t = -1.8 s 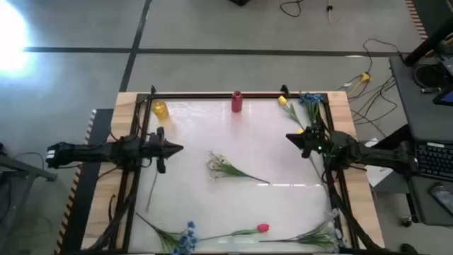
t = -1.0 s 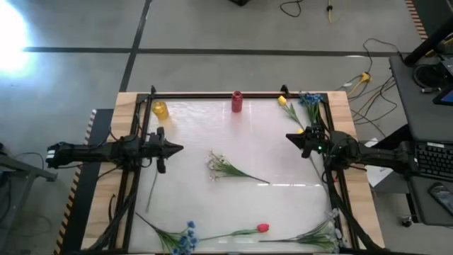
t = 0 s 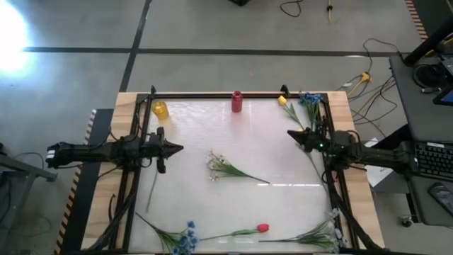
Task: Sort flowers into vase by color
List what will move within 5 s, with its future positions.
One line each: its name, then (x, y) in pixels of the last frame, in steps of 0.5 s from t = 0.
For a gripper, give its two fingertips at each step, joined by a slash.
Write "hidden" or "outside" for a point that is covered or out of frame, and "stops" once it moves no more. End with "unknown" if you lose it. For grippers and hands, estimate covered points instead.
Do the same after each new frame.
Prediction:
yellow tulip: (310, 157) (310, 157) (310, 157) (310, 157) (310, 157) (297, 147) (266, 115) (246, 82) (239, 63) (237, 68) (237, 81)
robot's left gripper: (183, 148)/(183, 148) (183, 148)/(183, 148) (183, 148)/(183, 148) (183, 148)/(183, 148) (183, 148)/(183, 148) (183, 148)/(183, 148) (183, 148)/(183, 148) (183, 148)/(183, 148) (181, 142)/(181, 142) (177, 137)/(177, 137) (171, 116)/(171, 116)
robot's right gripper: (286, 133)/(286, 133) (282, 140)/(282, 140) (293, 145)/(295, 145) (295, 142)/(302, 139) (299, 144)/(303, 143) (293, 136)/(293, 136) (262, 95)/(262, 95) (243, 55)/(243, 55) (238, 46)/(238, 46) (234, 53)/(234, 53) (234, 71)/(237, 68)

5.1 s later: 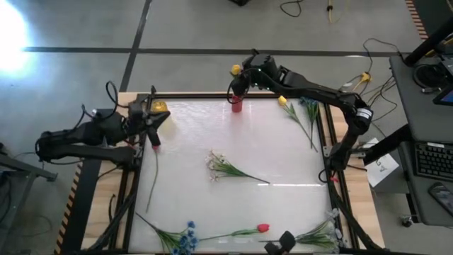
yellow tulip: (237, 84) (239, 78) stops
yellow tulip: (297, 120) (297, 120) (297, 120) (297, 120) (295, 118) (268, 94) (248, 66) (243, 71) (240, 88) (232, 86) (228, 84)
robot's left gripper: (171, 113)/(171, 113) (175, 111)/(178, 117) (179, 119)/(182, 125) (184, 121)/(187, 126) (183, 120)/(186, 125) (184, 119)/(187, 125) (186, 121)/(189, 127) (185, 122)/(188, 128) (184, 123)/(187, 128) (178, 108)/(181, 114) (179, 117)/(181, 124)
robot's right gripper: (236, 75)/(241, 71) (254, 97)/(261, 91) (276, 108)/(282, 105) (284, 109)/(291, 106) (286, 108)/(287, 108) (263, 79)/(263, 79) (252, 54)/(252, 54) (246, 57)/(246, 57) (240, 80)/(243, 77) (246, 119)/(249, 110) (239, 157)/(241, 146)

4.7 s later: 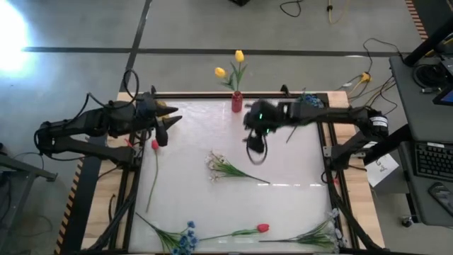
white flower bunch: (231, 169) (231, 169) (230, 169) (236, 131) (243, 83) (251, 55) (241, 59) (239, 62) (238, 68) (237, 75) (237, 76)
robot's left gripper: (178, 110)/(181, 117) (181, 127)/(181, 135) (179, 147)/(178, 154) (175, 150)/(172, 158) (179, 138)/(178, 145) (192, 117)/(195, 123) (198, 108)/(202, 113) (201, 105)/(204, 110) (199, 105)/(203, 110) (198, 107)/(202, 112) (192, 112)/(196, 117)
robot's right gripper: (243, 141)/(245, 131) (237, 166)/(240, 156) (225, 174)/(227, 167) (223, 167)/(223, 166) (228, 96)/(228, 96) (249, 57)/(249, 57) (240, 59)/(240, 59) (238, 62)/(238, 62) (237, 69)/(237, 69) (235, 77)/(239, 73) (240, 87)/(246, 80)

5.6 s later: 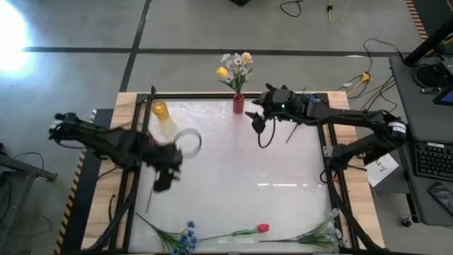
white flower bunch: (313, 236) (313, 236) (313, 236) (313, 236) (316, 234) (315, 224) (299, 207) (287, 197) (284, 193) (271, 176) (262, 170)
red tulip with leaves: (239, 232) (239, 232) (239, 232) (239, 232) (239, 232) (238, 230) (235, 224) (232, 218) stops
robot's left gripper: (179, 176)/(178, 182) (164, 209)/(161, 216) (193, 207)/(192, 213) (208, 192)/(208, 199) (208, 191)/(207, 198) (210, 187)/(209, 194) (209, 188)/(208, 194) (207, 186)/(207, 193) (208, 185)/(207, 191) (202, 184)/(200, 190) (190, 166)/(189, 172)
robot's right gripper: (246, 112)/(252, 102) (246, 141)/(252, 131) (273, 193)/(281, 189) (291, 236)/(301, 235) (299, 248)/(309, 244) (310, 231)/(315, 222) (292, 206)/(288, 196) (283, 210)/(293, 207) (276, 201)/(286, 203) (267, 182)/(275, 184) (262, 169)/(262, 169)

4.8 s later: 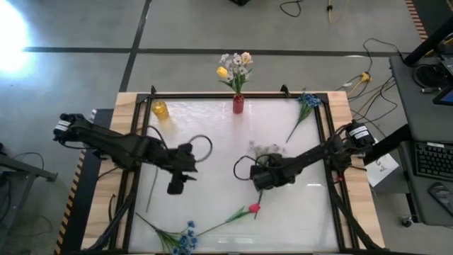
white flower bunch: (265, 172) (257, 166) (254, 165) (242, 150) (250, 89) (261, 67) (252, 65) (249, 67) (246, 72) (244, 78) (242, 84)
robot's left gripper: (196, 172)/(195, 179) (187, 163)/(186, 169) (188, 162)/(187, 168) (192, 152)/(191, 158) (201, 135)/(202, 141) (211, 118)/(213, 122) (212, 121)/(213, 124) (212, 123)/(214, 126) stops
robot's right gripper: (266, 173)/(267, 173) (256, 167)/(260, 167) (251, 167)/(259, 165) (242, 152)/(242, 152) (253, 91)/(253, 90) (257, 67)/(257, 67) (246, 67)/(246, 67) (248, 70)/(248, 69) (245, 73)/(246, 72) (241, 78)/(241, 78) (238, 89)/(238, 89)

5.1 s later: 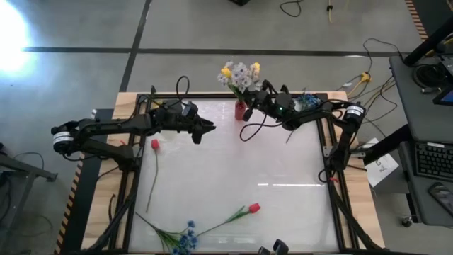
red tulip with bare stem: (154, 172) (154, 172) (154, 172) (154, 172) (154, 172) (154, 170) (154, 166) (154, 160) (156, 151) (152, 121) (149, 91)
robot's left gripper: (213, 124)/(215, 127) (212, 124)/(213, 127) (197, 128)/(199, 133) (167, 149)/(171, 153) (156, 151)/(162, 153) (156, 147)/(160, 148) (156, 150)/(159, 150) (151, 148)/(158, 150) (166, 138)/(166, 138) (170, 98)/(170, 98) (149, 58)/(149, 58)
robot's right gripper: (238, 90)/(238, 90) (235, 99)/(236, 97) (237, 102)/(240, 94) (252, 106)/(256, 97) (267, 104)/(274, 96) (267, 111)/(273, 104) stops

